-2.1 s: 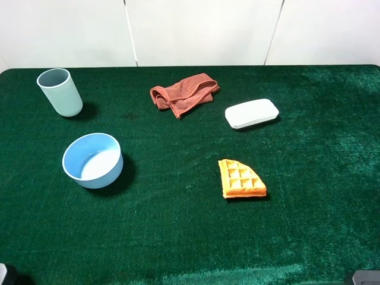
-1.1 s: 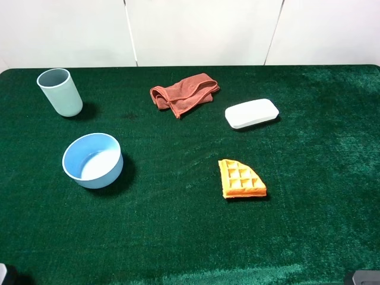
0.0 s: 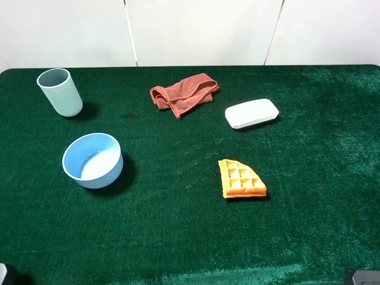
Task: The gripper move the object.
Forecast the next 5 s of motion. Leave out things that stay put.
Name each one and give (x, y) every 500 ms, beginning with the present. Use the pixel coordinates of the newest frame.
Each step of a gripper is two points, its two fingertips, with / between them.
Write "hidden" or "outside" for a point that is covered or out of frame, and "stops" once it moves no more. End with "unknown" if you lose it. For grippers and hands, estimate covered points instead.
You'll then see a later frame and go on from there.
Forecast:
black robot gripper: outside outside outside outside outside outside (341, 105)/(375, 107) (289, 106)/(319, 105) (217, 110)/(241, 102) (162, 113)/(180, 101) (127, 123)/(143, 107)

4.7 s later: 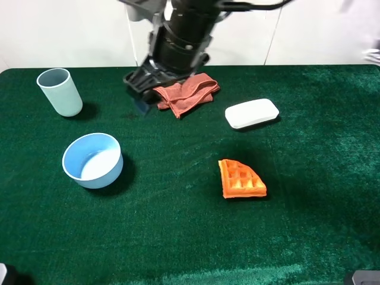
light blue bowl: (93, 161) (93, 161) (93, 161) (93, 161) (93, 161) (93, 161) (93, 162) (92, 166) (96, 163) (116, 140) (171, 124)
black robot gripper: (144, 115)/(161, 100) (118, 128)/(133, 111) (91, 141)/(105, 121) (91, 155)/(104, 133) (99, 164)/(110, 141) (103, 166)/(114, 144) (112, 157)/(117, 148) (111, 153)/(114, 147) (115, 149)/(118, 144) (136, 127)/(139, 121) (189, 114)/(194, 109)

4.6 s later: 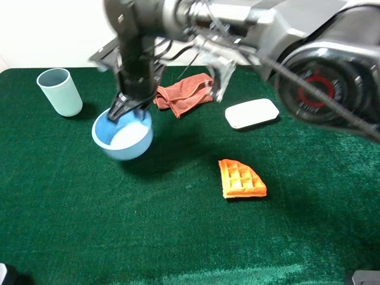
light blue bowl: (122, 133) (183, 122) (244, 111) (299, 104) (310, 126) (320, 148) (322, 157) (321, 160) stops
black robot gripper: (141, 121)/(145, 115) (201, 113)/(206, 108) (260, 105)/(268, 101) (314, 101)/(323, 97) (326, 126)/(335, 123) (338, 151)/(346, 149) (339, 159)/(349, 157) (337, 161)/(348, 159) (327, 162)/(352, 158) (318, 163)/(356, 158) (321, 163)/(360, 157)

